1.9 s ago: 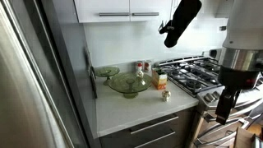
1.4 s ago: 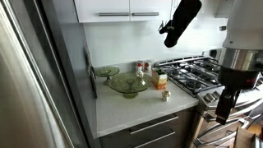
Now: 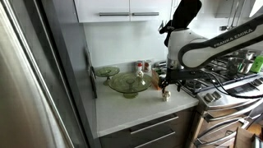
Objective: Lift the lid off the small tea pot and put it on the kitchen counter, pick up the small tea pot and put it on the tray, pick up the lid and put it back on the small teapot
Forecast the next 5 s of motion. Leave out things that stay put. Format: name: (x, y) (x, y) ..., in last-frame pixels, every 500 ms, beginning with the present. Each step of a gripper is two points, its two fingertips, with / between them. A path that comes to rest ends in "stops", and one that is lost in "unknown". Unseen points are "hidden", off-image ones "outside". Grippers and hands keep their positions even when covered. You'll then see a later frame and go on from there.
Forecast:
small silver teapot lid: (166, 94) (166, 94) (166, 94) (166, 94) (166, 94) (166, 94) (166, 93) (165, 91) (170, 86) (174, 85) (176, 89)
gripper: (178, 91)/(164, 93) (175, 91)/(161, 92) (177, 90)/(163, 91) (173, 92)/(160, 92) (172, 94)/(160, 94) (170, 94)/(160, 94) (169, 94)/(161, 94) (168, 92)/(160, 92) (174, 85)/(166, 85) (179, 87)/(171, 86) (182, 88)/(170, 87)

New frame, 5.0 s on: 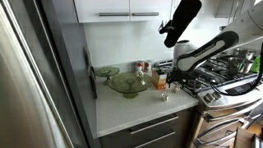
small silver teapot: (165, 97) (165, 97) (165, 97) (165, 97) (166, 96) (167, 90) (168, 85) (164, 80) (150, 77) (140, 79) (137, 80)
gripper: (182, 88)/(170, 87) (179, 90)/(166, 89) (175, 94)/(162, 93) (172, 96)/(161, 96) (169, 97)/(161, 97) (168, 97)/(162, 97) (171, 88)/(164, 88) (169, 80)/(162, 80) (152, 76)/(145, 77) (142, 79)/(135, 80) (140, 80)/(133, 82)

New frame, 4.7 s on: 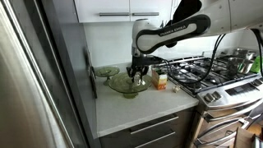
gripper: (141, 80)/(134, 81) (141, 81)/(134, 83) (141, 81)/(133, 83) (142, 75)/(130, 77) (154, 68)/(141, 69) (171, 75)/(159, 73) (178, 82)/(165, 78) (179, 82)/(167, 79) (181, 84)/(169, 83) (181, 87)/(170, 86) (179, 89)/(172, 89)

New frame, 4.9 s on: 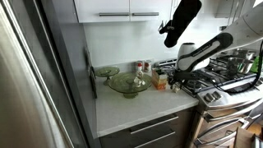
small silver teapot lid: (176, 88) (172, 83) (168, 79) (164, 75) (158, 74) (149, 74) (139, 74) (137, 74) (138, 76) stops
gripper: (180, 89)/(171, 89) (178, 88)/(171, 88) (177, 79)/(170, 81) (165, 75)/(158, 77) (163, 74)/(156, 76) (149, 73)/(143, 75) (139, 73)/(133, 76) (139, 73)/(133, 76) (140, 75)/(134, 77) (140, 75)/(134, 78) (140, 71)/(131, 75)

